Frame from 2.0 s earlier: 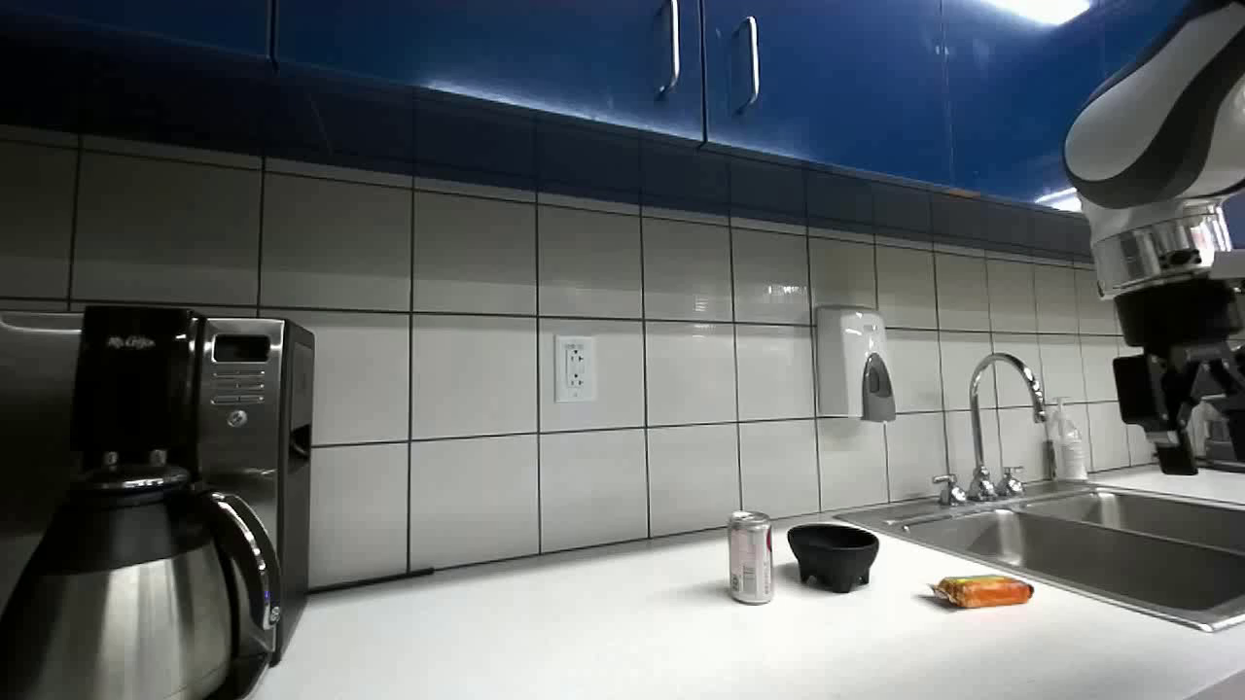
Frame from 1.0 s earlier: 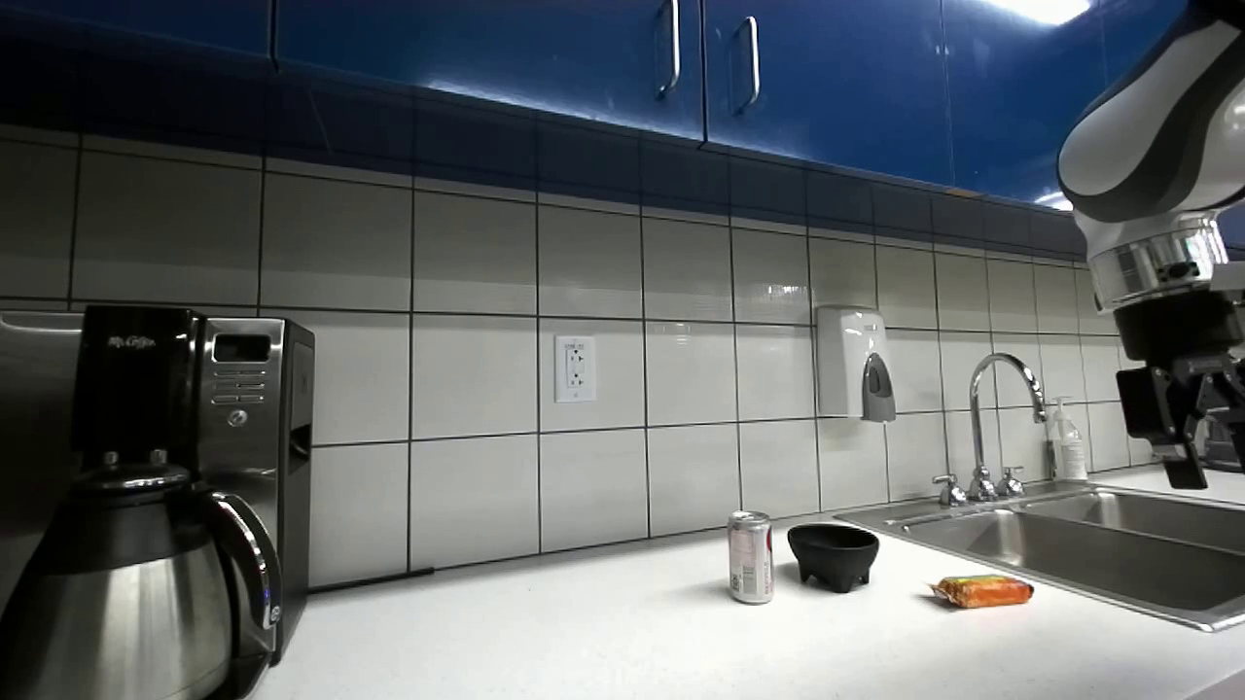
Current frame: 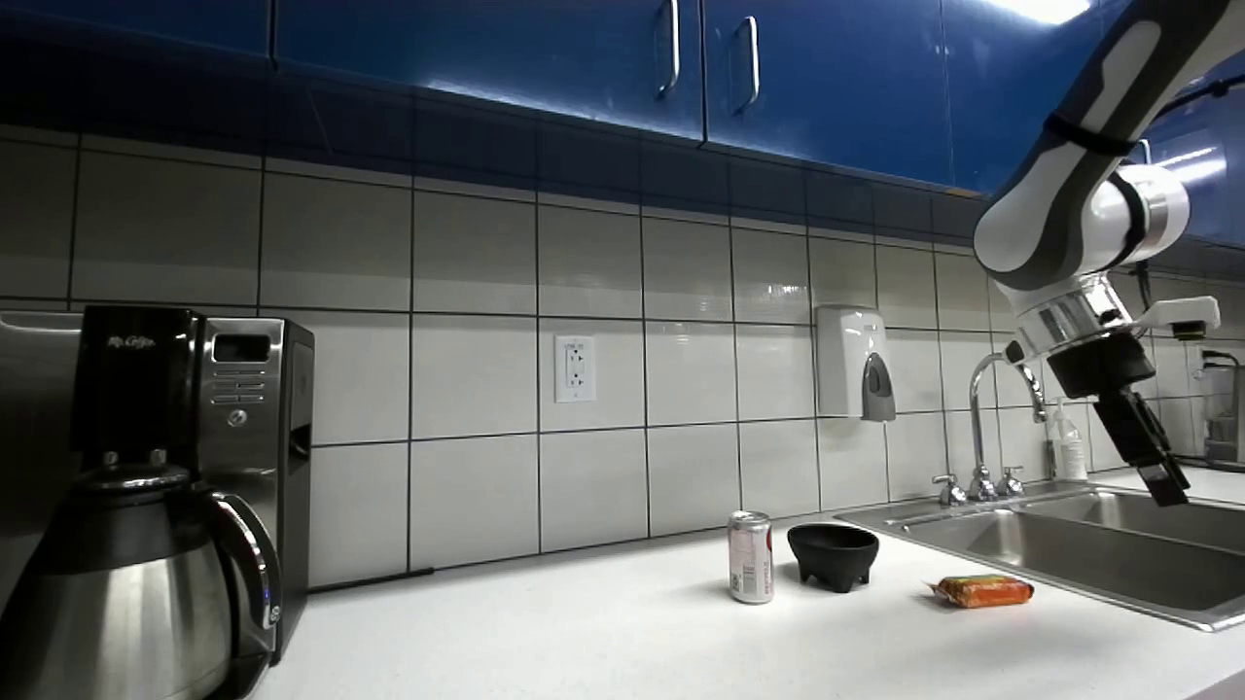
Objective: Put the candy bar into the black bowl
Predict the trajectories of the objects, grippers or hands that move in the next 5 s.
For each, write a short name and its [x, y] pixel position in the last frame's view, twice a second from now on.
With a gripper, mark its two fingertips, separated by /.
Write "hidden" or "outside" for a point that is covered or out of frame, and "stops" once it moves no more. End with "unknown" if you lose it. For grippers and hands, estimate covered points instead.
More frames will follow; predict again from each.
gripper: [1174, 490]/[1178, 504] [1142, 514]/[1175, 523] [1098, 527]/[1144, 534] [1048, 525]/[1098, 532] [1011, 543]/[1064, 549] [992, 555]/[1045, 560] [983, 569]/[1035, 574] [967, 572]/[1018, 577] [968, 579]/[1017, 584] [984, 587]/[1006, 590] [986, 587]/[1008, 590]

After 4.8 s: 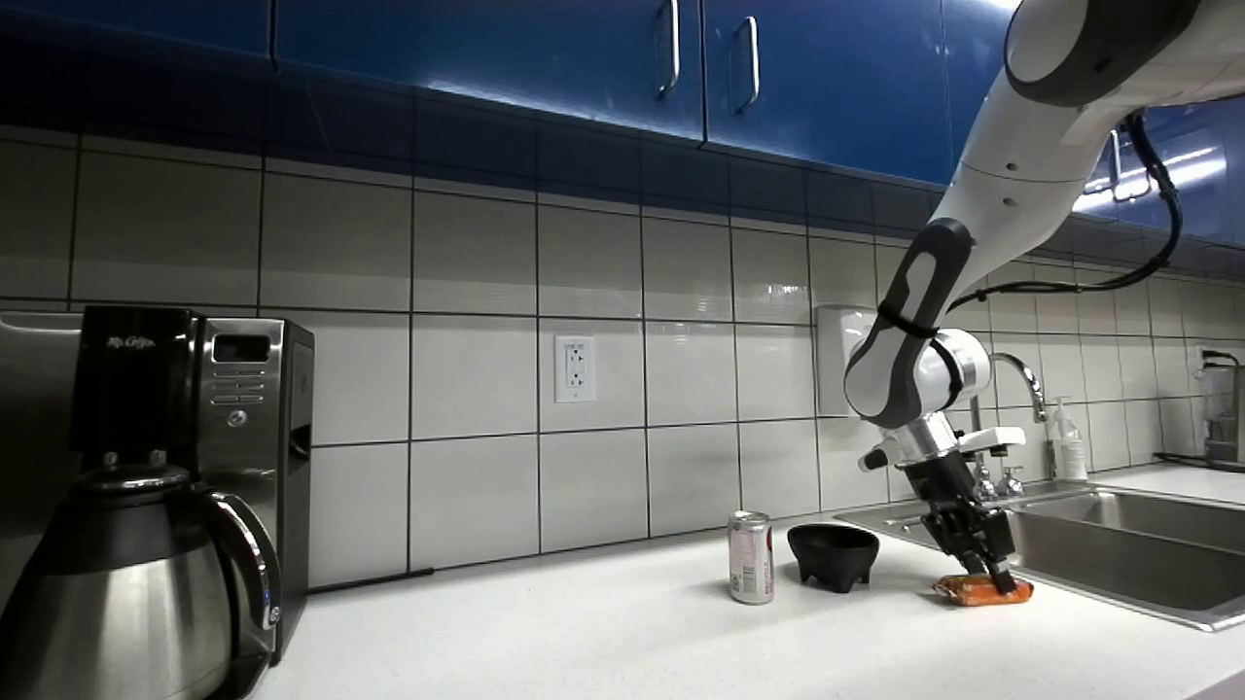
orange candy bar: [982, 591] [981, 576] [975, 546] [969, 515] [943, 510] [914, 508] [887, 507] [861, 509] [848, 515] [846, 537] [844, 546]
gripper: [986, 587]/[1008, 590] [984, 575]/[1007, 578] [984, 543]/[1009, 547] [970, 512]/[994, 518] [946, 508]/[965, 515] [924, 510]/[934, 517] [903, 510]/[905, 516] [881, 514]/[879, 519] [869, 522]/[865, 526] stops

